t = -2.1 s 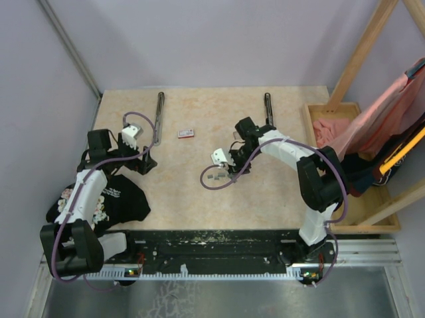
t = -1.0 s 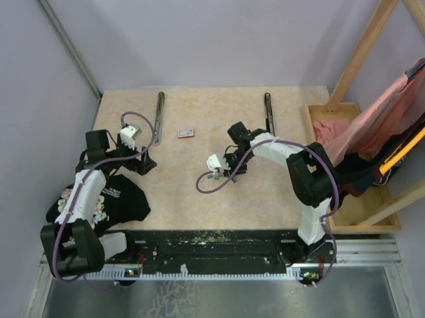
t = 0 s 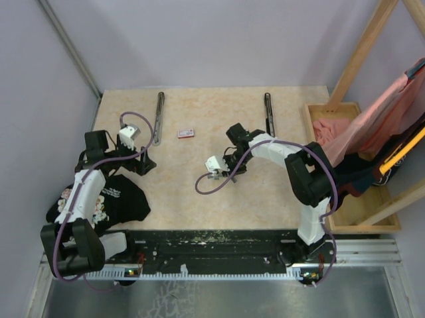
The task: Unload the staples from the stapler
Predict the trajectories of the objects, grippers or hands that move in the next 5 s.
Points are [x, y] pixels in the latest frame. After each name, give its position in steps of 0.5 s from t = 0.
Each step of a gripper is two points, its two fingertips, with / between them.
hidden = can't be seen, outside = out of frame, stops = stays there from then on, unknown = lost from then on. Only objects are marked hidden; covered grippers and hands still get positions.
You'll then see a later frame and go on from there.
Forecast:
robot's right gripper: [230, 177]/[229, 173] [230, 177]/[229, 175] [230, 177]/[229, 175] [227, 173]/[226, 170] [231, 153]/[231, 151] [233, 132]/[235, 130] [238, 130]/[240, 129] [239, 129]/[241, 128] [239, 133]/[241, 132] stops

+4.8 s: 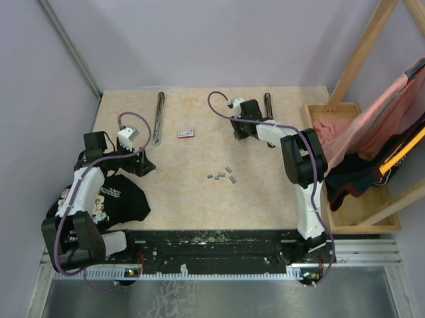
robot's right gripper: [237, 135]/[241, 132] [239, 132]/[243, 130] [244, 130]/[246, 129] [244, 129]/[245, 128] [242, 131]/[244, 130] [240, 134]/[243, 132] [237, 135]/[243, 132] [237, 136]/[242, 132] [234, 134]/[239, 130] [224, 152]/[229, 144] [229, 171]/[235, 163]

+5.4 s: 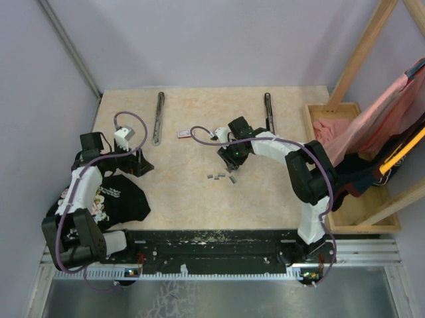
robot's right gripper: [229, 169]/[234, 163] [230, 168]/[233, 164] [229, 170]/[232, 166] [228, 167]/[229, 166] [230, 164]/[230, 164] [229, 151]/[229, 150] [233, 125]/[233, 125] [240, 125]/[241, 125] [240, 130]/[240, 130] stops

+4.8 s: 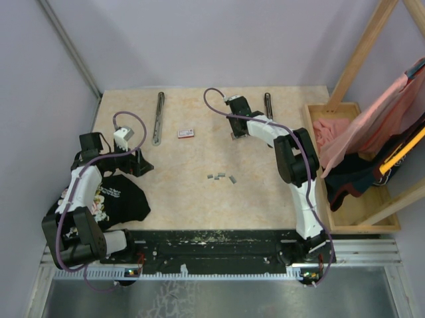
robot's right gripper: [239, 133]/[239, 133] [238, 134]/[239, 134] [237, 134]/[239, 133] [233, 134]/[237, 132] [216, 153]/[218, 148] [211, 171]/[211, 164] [210, 178]/[209, 172] [207, 175]/[207, 171] [208, 174]/[207, 171] [209, 174]/[209, 172] [208, 175]/[208, 175]

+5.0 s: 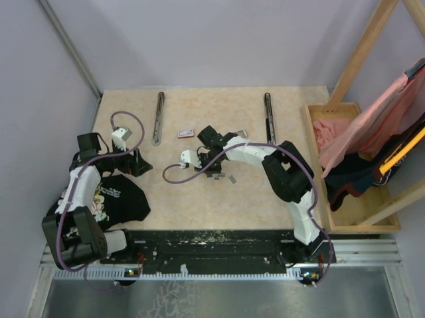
robot's right gripper: [208, 175]/[208, 175] [207, 172]/[207, 172] [208, 169]/[208, 166] [208, 173]/[208, 165] [208, 175]/[208, 167] [208, 175]/[208, 168] [207, 174]/[207, 171] [207, 172]/[207, 170] [212, 166]/[212, 165] [219, 141]/[220, 140] [235, 124]/[237, 122]

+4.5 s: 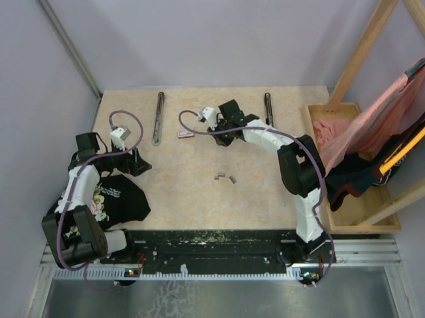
robot's right gripper: [219, 143]/[220, 141] [234, 124]/[236, 123] [241, 127]/[243, 126] [241, 132]/[243, 131] [240, 133]/[242, 132] [240, 134]/[243, 133] [239, 134]/[243, 132] [236, 134]/[241, 131] [227, 137]/[239, 130] [229, 138]/[241, 130] [230, 139]/[242, 132]

